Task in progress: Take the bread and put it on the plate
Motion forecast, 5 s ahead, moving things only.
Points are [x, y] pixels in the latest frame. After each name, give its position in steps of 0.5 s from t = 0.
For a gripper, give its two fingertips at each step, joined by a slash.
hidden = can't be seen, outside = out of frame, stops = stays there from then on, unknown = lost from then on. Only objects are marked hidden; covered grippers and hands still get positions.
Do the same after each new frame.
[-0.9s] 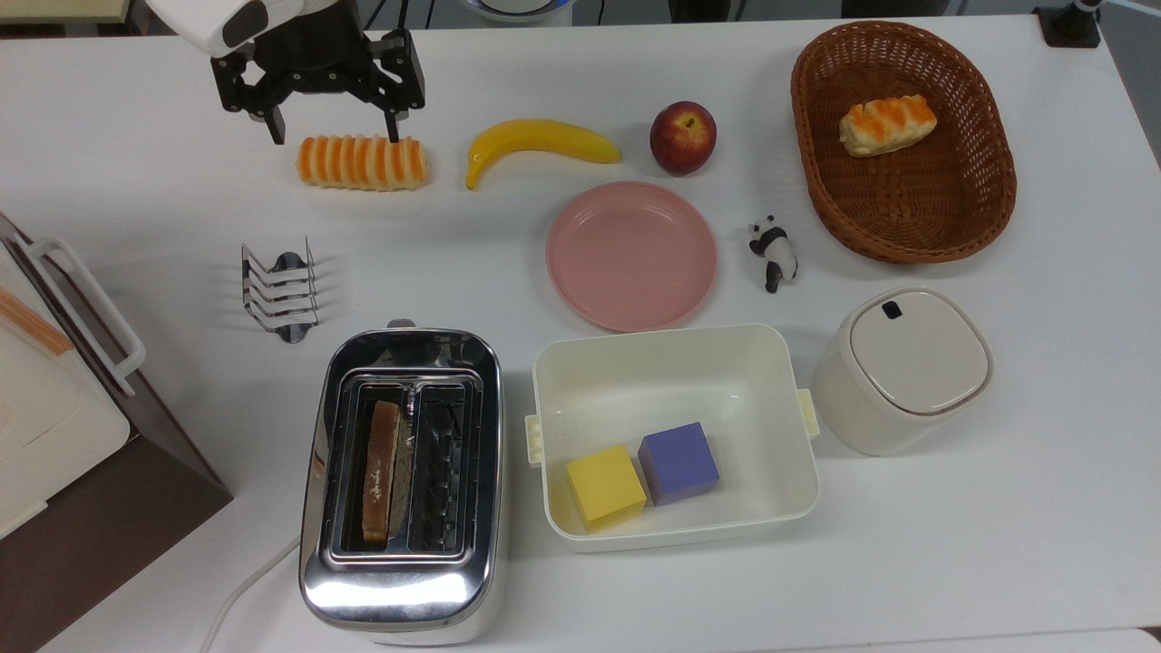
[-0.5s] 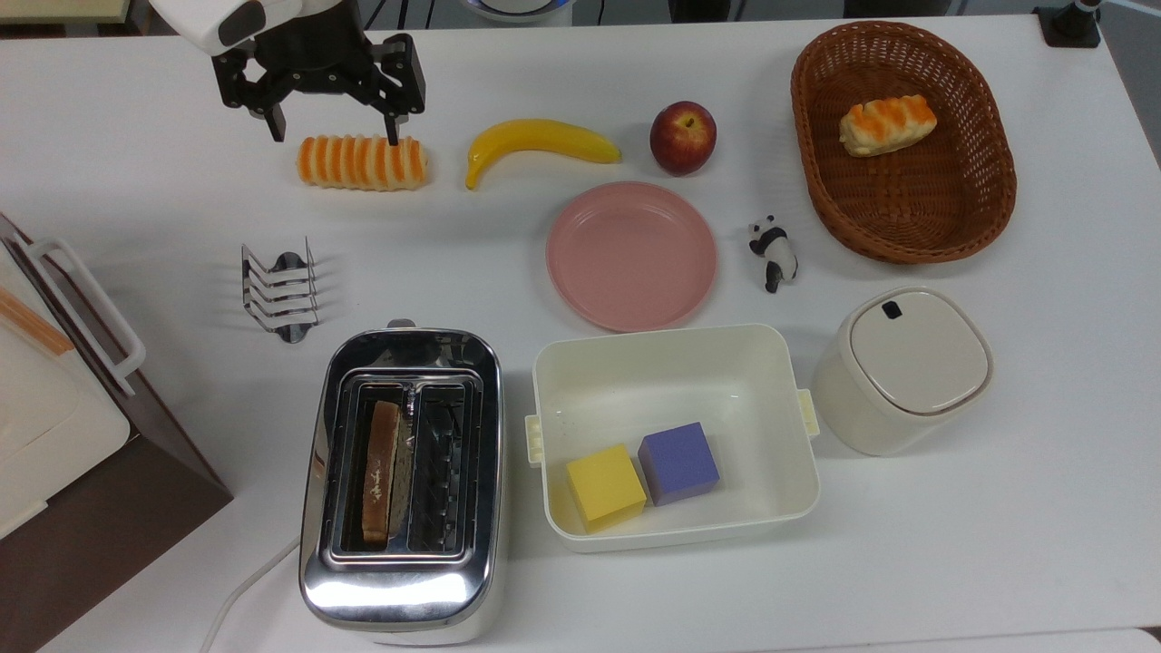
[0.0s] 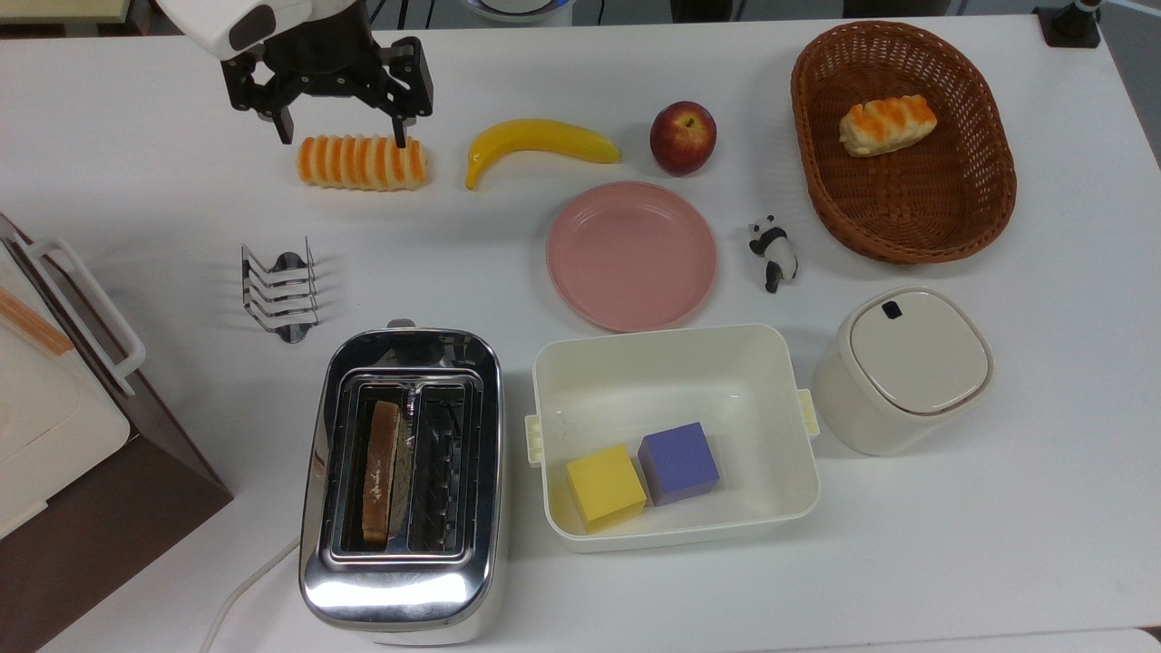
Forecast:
slice of brown bread: [390, 468] [390, 468] [390, 468] [390, 468] [391, 468] [395, 470] [388, 474] [363, 463] [345, 406] [418, 304] [503, 217]
gripper: [293, 136]/[397, 140] [304, 165]/[409, 168] [309, 247]/[415, 255] [342, 336]/[448, 347] [344, 397]/[450, 410] [371, 434]/[429, 442] [386, 440]/[397, 441] [361, 422]/[372, 424] [337, 342]/[349, 344] [407, 257]/[419, 258] [520, 184]/[531, 183]

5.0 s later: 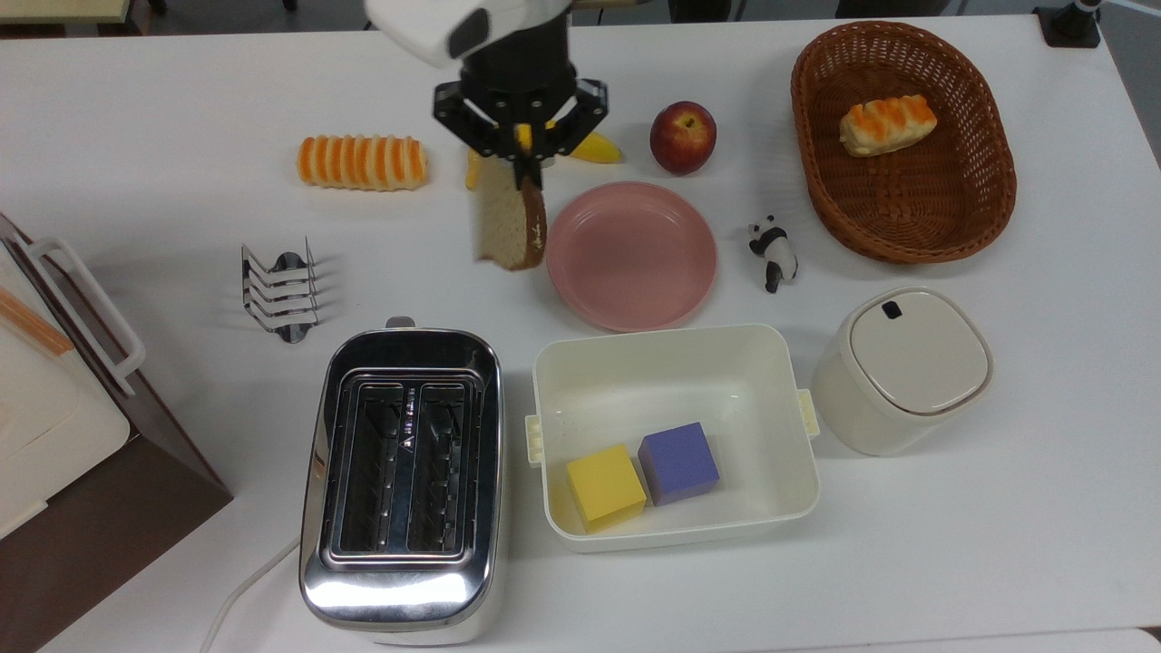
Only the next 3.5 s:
slice of brown bread: [508, 212] [580, 190] [620, 192] [645, 205] [660, 239] [671, 272] stops
gripper: [525, 181]/[536, 181] [600, 161]/[609, 159] [640, 177]/[649, 175] [666, 195]/[675, 193] [633, 203]/[701, 189] [580, 196]/[671, 183] [443, 139]/[546, 140] [291, 123]/[394, 136]

